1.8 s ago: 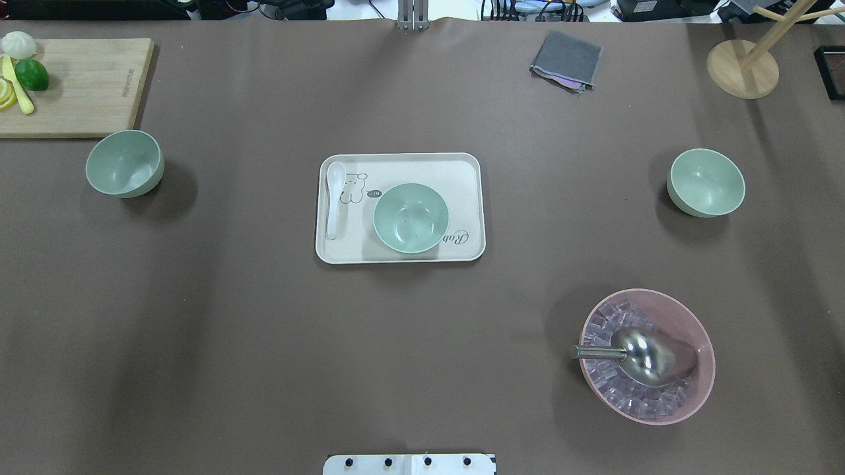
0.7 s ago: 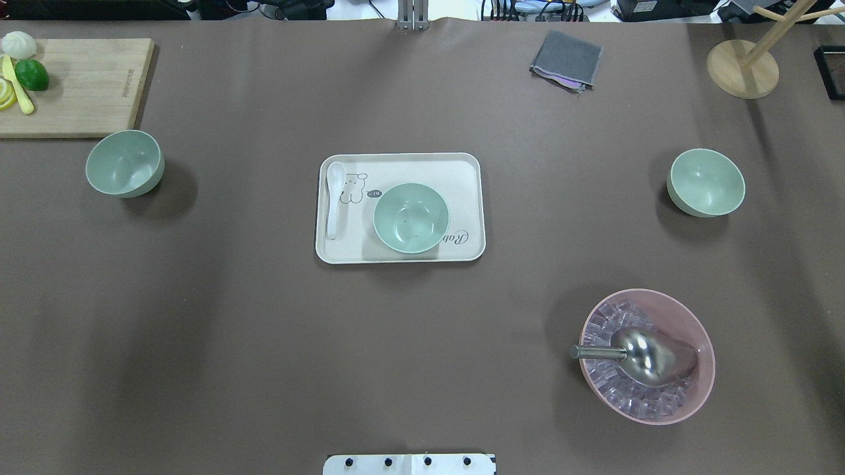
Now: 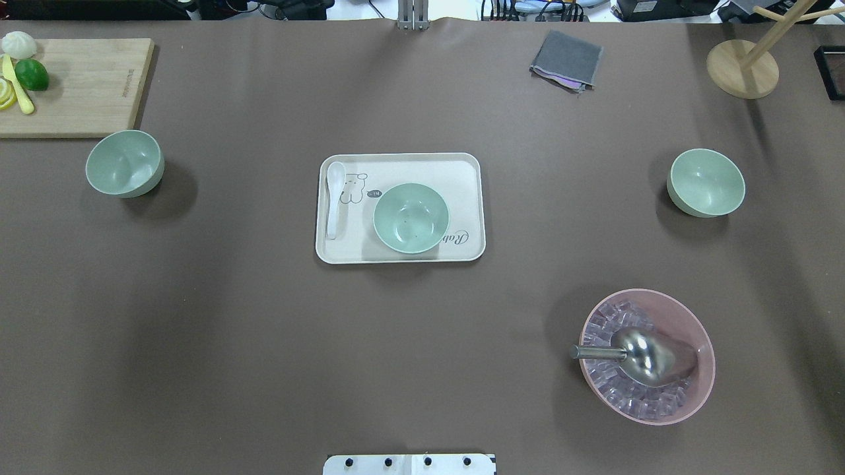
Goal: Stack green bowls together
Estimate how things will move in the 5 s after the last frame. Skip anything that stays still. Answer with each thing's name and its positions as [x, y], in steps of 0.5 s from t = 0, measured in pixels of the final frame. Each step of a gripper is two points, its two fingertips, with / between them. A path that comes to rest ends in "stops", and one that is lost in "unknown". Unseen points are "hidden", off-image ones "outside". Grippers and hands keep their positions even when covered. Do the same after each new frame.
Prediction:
mint green bowl: [124, 164] [124, 164] [124, 164] [124, 164] [124, 164] [125, 164] [126, 164] [146, 160] [183, 152] [239, 150] [354, 176]
robot's left gripper: outside outside outside/[17, 121] [28, 139]/[71, 150] [52, 155]/[94, 165] [76, 155]/[112, 164] [92, 160]/[109, 164] [98, 160]/[106, 162] [120, 154]/[122, 155] [204, 156]/[206, 155] [317, 191]/[319, 191]
robot's right gripper: outside outside [835, 173]/outside [814, 177]/outside [808, 178]/outside [807, 180]/outside [807, 179]/outside [807, 180]/outside [808, 181]/outside stops

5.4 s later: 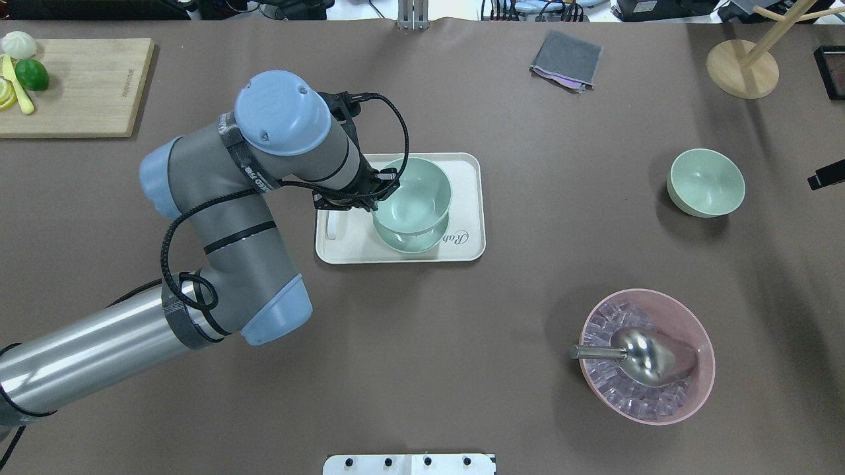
robot's left gripper: [366, 212]/[368, 211] [370, 223]/[372, 223] [368, 225]/[370, 225] [370, 224]/[373, 224] [370, 224]/[372, 224] [371, 224]/[373, 224] [366, 225]/[383, 221] [329, 214]/[376, 205] [182, 157]/[238, 164] outside outside
robot's right gripper: [812, 186]/outside [811, 184]/outside [811, 184]/outside [811, 184]/outside [810, 184]/outside [811, 184]/outside [810, 184]/outside [807, 185]/outside [795, 182]/[843, 172] [772, 190]/[817, 185] [739, 178]/[776, 175]

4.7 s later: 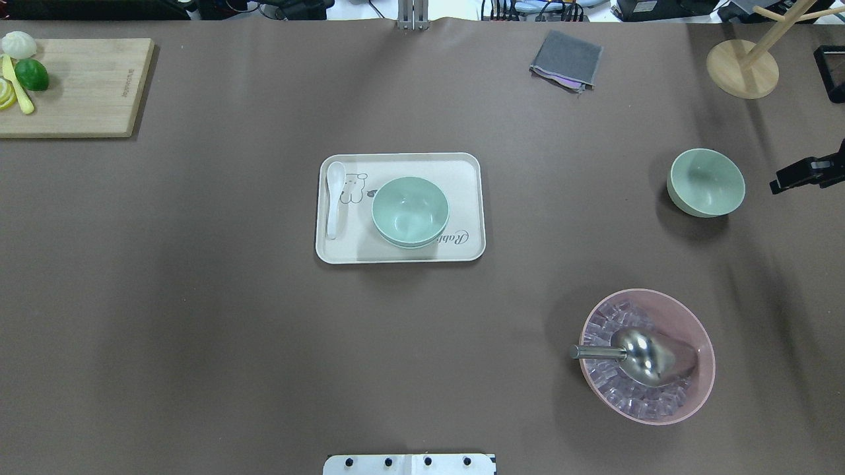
mint green bowl: [706, 182] [706, 182] [707, 182] [709, 183] [696, 182] [641, 135] [528, 135] [435, 164] [413, 192] [406, 207] [410, 208]
robot's right gripper: [765, 189]/[807, 184] [729, 179]/[763, 176] [728, 189]/[757, 186] [732, 191]/[747, 190] [728, 182]/[730, 182] [681, 142]/[684, 142] [573, 143]/[575, 144] [475, 176]/[478, 177] [446, 208]/[448, 209] [442, 220]/[445, 221] [445, 221]/[448, 221]

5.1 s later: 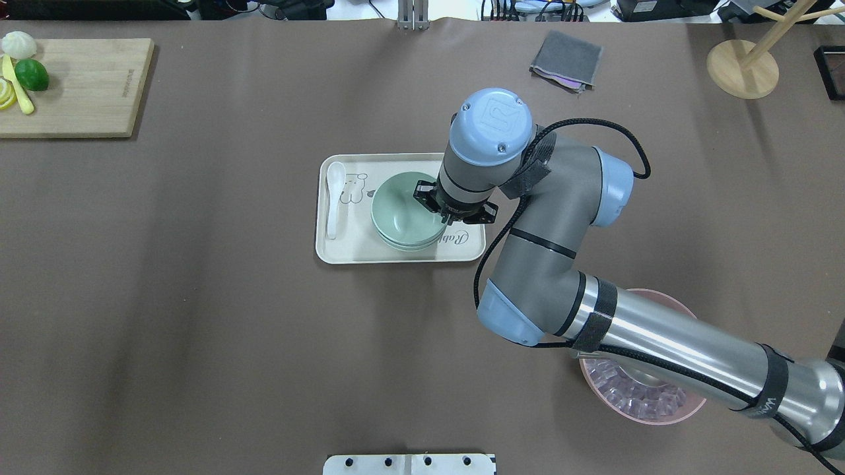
robot's right gripper: [446, 220]/[448, 221] [446, 220]/[448, 221] [446, 219]/[449, 219] [443, 217]/[446, 218] [430, 202]/[462, 212] [485, 151]/[536, 163] [657, 139]/[711, 136] [840, 173]/outside outside outside outside

